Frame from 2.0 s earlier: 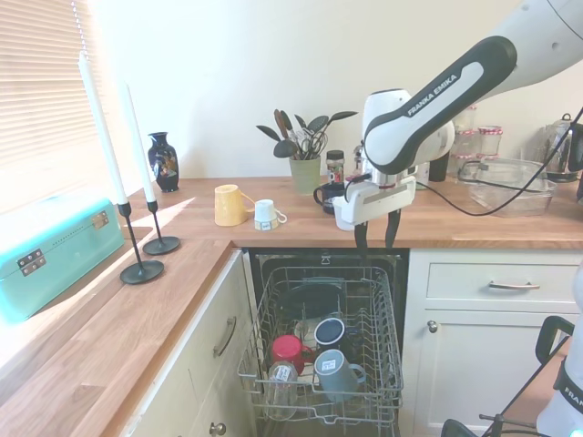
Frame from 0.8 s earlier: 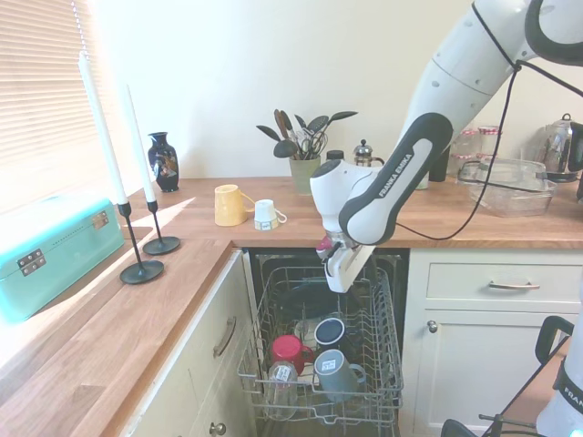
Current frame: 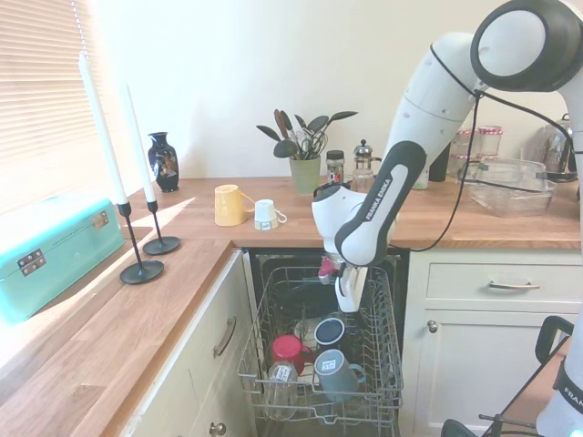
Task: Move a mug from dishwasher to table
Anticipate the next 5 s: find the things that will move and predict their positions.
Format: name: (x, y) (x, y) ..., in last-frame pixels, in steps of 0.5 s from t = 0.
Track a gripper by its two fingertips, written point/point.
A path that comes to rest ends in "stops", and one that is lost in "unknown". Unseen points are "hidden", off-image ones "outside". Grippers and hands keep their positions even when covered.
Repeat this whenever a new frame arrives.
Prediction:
dark blue mug: (335, 343) (335, 343) (335, 343) (335, 343) (335, 343) (335, 343) (335, 343) (334, 343) (332, 342) (325, 334) (318, 327)
gripper: (367, 303)/(363, 325) (360, 307)/(359, 329) (354, 319)/(354, 342) (354, 326)/(355, 349) (354, 337)/(356, 360) (354, 337)/(357, 360) (354, 340)/(356, 357) (356, 347)/(357, 356) (354, 348)/(354, 353) (345, 332)/(345, 336) (340, 324)/(340, 328)

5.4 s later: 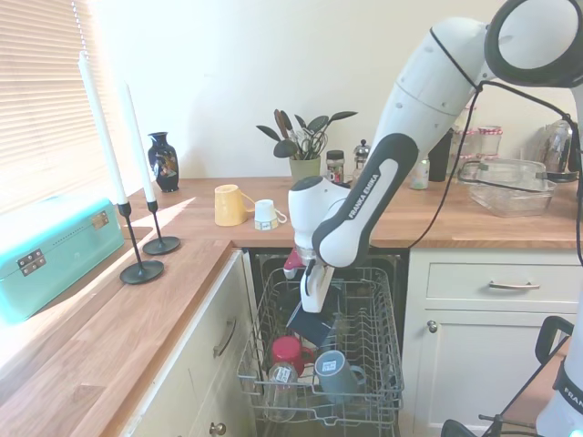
dark blue mug: (312, 320) (316, 305) (314, 263) (330, 238) (324, 232) (319, 227) (314, 222) (310, 217) (313, 212) stops
gripper: (326, 309)/(325, 313) (315, 286)/(314, 289) (315, 245)/(312, 247) (329, 220)/(326, 222) (327, 216)/(324, 217) (317, 210)/(314, 212) (316, 207)/(312, 208) (314, 205)/(311, 207) stops

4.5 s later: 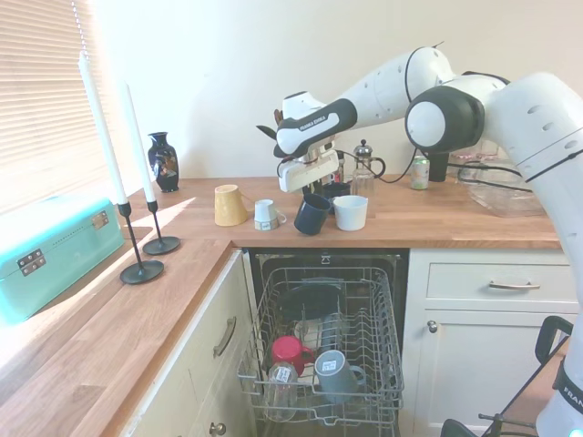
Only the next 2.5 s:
gripper: (317, 206)/(314, 207) (316, 202)/(314, 204) (315, 201)/(313, 203) (316, 200)/(311, 203) (318, 191)/(307, 198) (316, 150)/(294, 158)

